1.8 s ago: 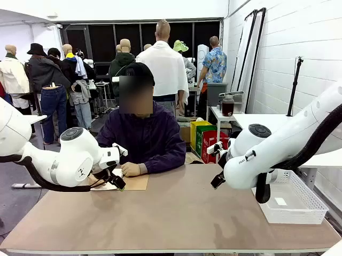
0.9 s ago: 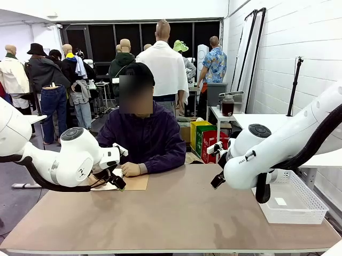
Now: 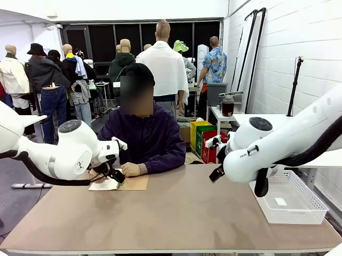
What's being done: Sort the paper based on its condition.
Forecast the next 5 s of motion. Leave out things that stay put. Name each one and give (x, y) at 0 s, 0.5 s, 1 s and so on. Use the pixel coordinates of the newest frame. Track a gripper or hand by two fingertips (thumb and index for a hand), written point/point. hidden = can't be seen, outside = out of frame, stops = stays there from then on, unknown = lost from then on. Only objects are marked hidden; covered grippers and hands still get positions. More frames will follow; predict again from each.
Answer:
left gripper: (122, 184)/(99, 174) (120, 169)/(97, 160) (119, 158)/(95, 150) stops
right gripper: (212, 182)/(235, 175) (213, 169)/(236, 163) (213, 161)/(236, 156) stops
hand on the right: (121, 167)/(121, 174) (119, 169)/(117, 178) (118, 170)/(115, 181) stops

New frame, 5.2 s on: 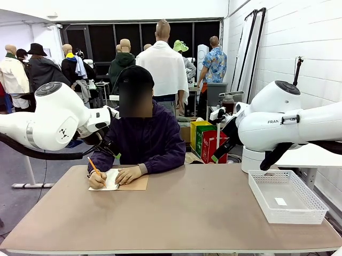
orange pencil: (97, 172) (95, 173) (95, 172) (93, 172) (91, 172) (88, 173) (85, 172) (96, 168) (126, 168) (151, 180) (156, 182)
hand on the left: (105, 180)/(104, 184) (103, 180)/(102, 184) (103, 180)/(102, 184) (101, 180)/(100, 183) (99, 180)/(97, 183) (96, 180)/(94, 183) (90, 178)/(87, 181) (96, 173)/(92, 174) (114, 171)/(109, 173) (115, 182)/(111, 187) (115, 184)/(112, 188)
hand on the right: (118, 170)/(115, 182) (118, 170)/(115, 182) (118, 170)/(115, 182) (118, 170)/(115, 182) (118, 170)/(115, 182) (118, 170)/(115, 182) (118, 170)/(115, 182) (119, 166)/(118, 176) (129, 165)/(131, 170) (148, 178)/(154, 179) (152, 181)/(158, 181)

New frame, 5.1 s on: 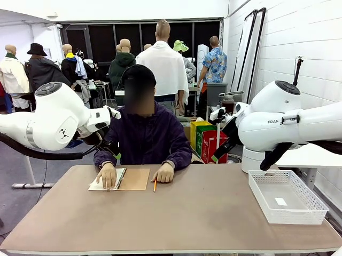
white sheet of paper: (107, 179) (109, 178) (107, 179) (108, 177) (112, 173) (116, 167) (122, 162) (128, 154) (132, 150) (128, 158) (128, 158)
hand on the left: (115, 184)/(113, 188) (115, 184)/(114, 187) (115, 183)/(112, 188) (119, 181)/(115, 186) (125, 174)/(120, 180) (131, 166)/(126, 172) (139, 160)/(134, 166) (144, 147)/(141, 151) (128, 145)/(127, 149) (105, 165)/(104, 169) (100, 163)/(101, 168)
hand on the right: (152, 181)/(158, 181) (151, 174)/(158, 177) (127, 173)/(125, 185) (126, 173)/(124, 185) (127, 173)/(124, 185) (128, 173)/(125, 185) (128, 173)/(125, 185) (128, 173)/(125, 185) (130, 165)/(129, 170) (136, 164)/(137, 165) (136, 164)/(137, 165)

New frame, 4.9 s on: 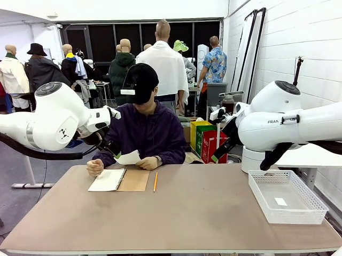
white sheet of paper: (128, 158) (128, 157) (131, 151) (137, 149) (148, 154) (159, 160) (166, 162) (166, 162) (167, 161) stops
right gripper: (213, 161)/(236, 155) (213, 161)/(236, 155) (213, 161)/(236, 155) (213, 161)/(236, 155) (213, 161)/(236, 155) (213, 161)/(236, 155) (212, 162)/(235, 158) (211, 165)/(232, 166) (209, 166)/(229, 171) (201, 160)/(220, 171) (194, 152)/(210, 169)
hand on the left: (101, 165)/(100, 169) (100, 156)/(106, 166) (115, 153)/(115, 159) (123, 153)/(119, 157) (120, 158)/(117, 163) (116, 164)/(115, 170) (116, 168)/(116, 175) (120, 170)/(118, 176) (123, 172)/(120, 177) stops
hand on the right: (136, 164)/(137, 165) (137, 162)/(137, 164) (143, 155)/(138, 159) (149, 152)/(142, 158) (156, 155)/(152, 161) (163, 159)/(161, 165) (167, 161)/(167, 167) (168, 160)/(168, 167) stops

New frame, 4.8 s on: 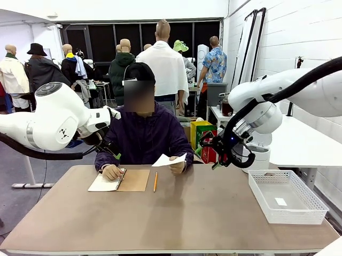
white sheet of paper: (169, 161) (169, 161) (169, 161) (170, 161) (170, 161) (171, 161) (173, 162) (183, 160) (211, 162) (233, 165) (232, 165)
orange pencil: (156, 182) (156, 182) (156, 182) (156, 182) (156, 182) (156, 182) (156, 182) (156, 182) (150, 178) (133, 170) (104, 162)
right gripper: (195, 153)/(213, 169) (192, 151)/(207, 170) (188, 150)/(201, 170) (185, 150)/(195, 169) (182, 153)/(190, 167) (180, 156)/(184, 165) (181, 160)/(182, 162) (188, 158)/(189, 160) (214, 158)/(215, 159) (236, 159)/(238, 158) (235, 158)/(237, 158)
hand on the left: (123, 172)/(121, 178) (124, 173)/(122, 178) (125, 173)/(123, 178) (125, 173)/(123, 179) (125, 174)/(123, 179) (125, 174)/(123, 179) (125, 174)/(123, 179) (125, 174)/(123, 179) (127, 166)/(126, 173) (123, 160)/(122, 167) (108, 164)/(104, 166)
hand on the right: (169, 159)/(169, 165) (170, 159)/(169, 165) (170, 159)/(169, 165) (170, 159)/(170, 165) (171, 159)/(170, 166) (171, 159)/(171, 166) (171, 161)/(172, 168) (165, 161)/(167, 171) (154, 164)/(155, 173) (140, 164)/(140, 171) (127, 155)/(126, 166)

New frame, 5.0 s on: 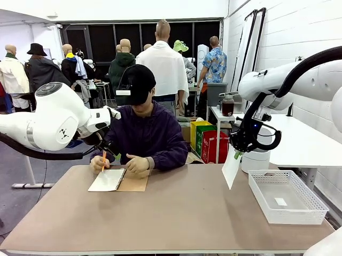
white sheet of paper: (232, 165) (244, 168) (256, 172) (266, 176) (268, 184) (271, 193) (273, 198) (276, 199) (280, 202) stops
orange pencil: (104, 162) (104, 166) (104, 171) (103, 174) (103, 174) (103, 173) (102, 173) (100, 173) stops
right gripper: (235, 158)/(237, 158) (247, 162)/(249, 161) (260, 165)/(262, 165) (270, 169)/(272, 169) (272, 178)/(274, 177) (273, 187)/(275, 186) (273, 193)/(280, 191) (272, 195)/(287, 194) (270, 193)/(294, 195) stops
hand on the left: (108, 164)/(104, 166) (110, 171)/(107, 173) (112, 177)/(109, 180) (113, 182)/(111, 185) (112, 182)/(110, 185) (111, 182)/(109, 185) (110, 182)/(107, 185) (108, 182)/(105, 186) stops
hand on the right: (127, 155)/(126, 166) (125, 160)/(122, 172) (122, 164)/(117, 177) (121, 167)/(114, 182) stops

